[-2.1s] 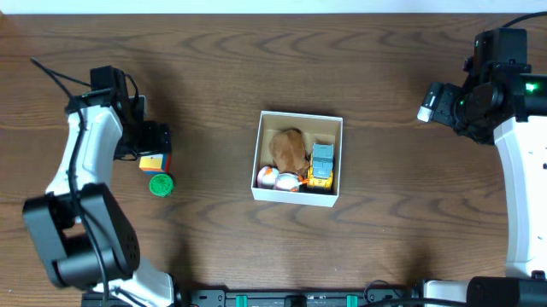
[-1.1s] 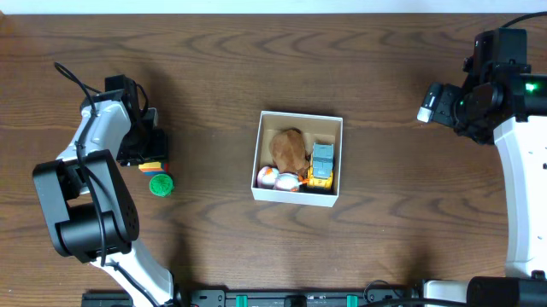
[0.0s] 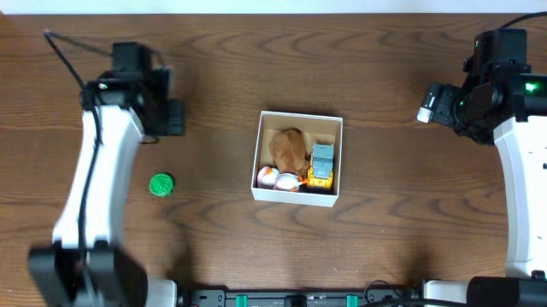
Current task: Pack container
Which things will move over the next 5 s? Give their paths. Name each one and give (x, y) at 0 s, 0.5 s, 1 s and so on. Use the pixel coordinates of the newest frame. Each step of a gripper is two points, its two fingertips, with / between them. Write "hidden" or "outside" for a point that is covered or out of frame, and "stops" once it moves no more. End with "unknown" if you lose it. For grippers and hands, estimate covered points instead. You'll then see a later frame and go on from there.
robot's left gripper: (162, 121)/(183, 122) (258, 131)/(277, 141) (265, 154)/(283, 163) (259, 152)/(289, 167) (265, 150)/(279, 157) (268, 146)/(269, 147) (274, 162)/(275, 163) (272, 167)/(273, 167) (287, 176)/(288, 176) (281, 180)/(282, 180) (284, 159)/(285, 159)

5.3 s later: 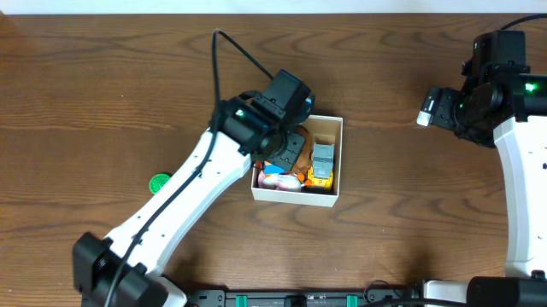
multicoloured puzzle cube: (274, 164) (271, 160) (267, 155) (265, 153) (265, 153) (265, 153) (265, 153) (265, 153) (265, 153) (265, 153) hidden
robot's left gripper: (283, 148)/(284, 149) (270, 155)/(271, 155) (261, 158)/(262, 158) (226, 136)/(252, 145) (115, 150)/(162, 136) (138, 187)/(176, 172) (144, 190)/(180, 174) (150, 188)/(176, 177) (153, 188)/(173, 180) (153, 187)/(172, 179) (197, 144)/(218, 143)

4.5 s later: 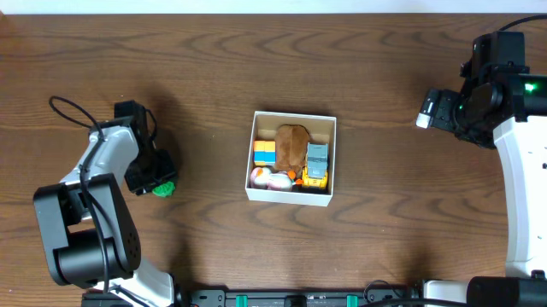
green round toy: (163, 185) hidden hidden hidden (274, 163) stops
robot's left gripper: (153, 187)/(172, 179) (197, 144)/(218, 143) (268, 163)/(286, 172) (249, 156)/(286, 173) (147, 113)/(197, 110) (135, 121)/(185, 116) (135, 183)/(185, 179) (131, 197)/(182, 193) stops
robot's right gripper: (422, 117)/(469, 131) (422, 117)/(468, 131) (422, 117)/(468, 132) (422, 117)/(468, 132) (384, 83)/(433, 88) (384, 79)/(433, 84) (399, 144)/(450, 152) (406, 184)/(455, 194) (406, 199)/(454, 208) (409, 190)/(456, 196) (395, 168)/(445, 164)

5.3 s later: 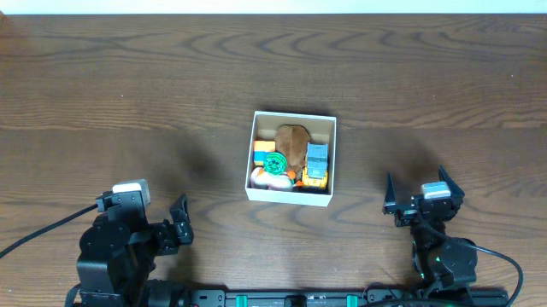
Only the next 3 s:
robot's left gripper: (133, 201)/(183, 197) (133, 201)/(183, 197) (133, 202)/(183, 198) (131, 211)/(178, 204) (136, 172)/(181, 167) (140, 175)/(185, 171) (140, 175)/(185, 171)

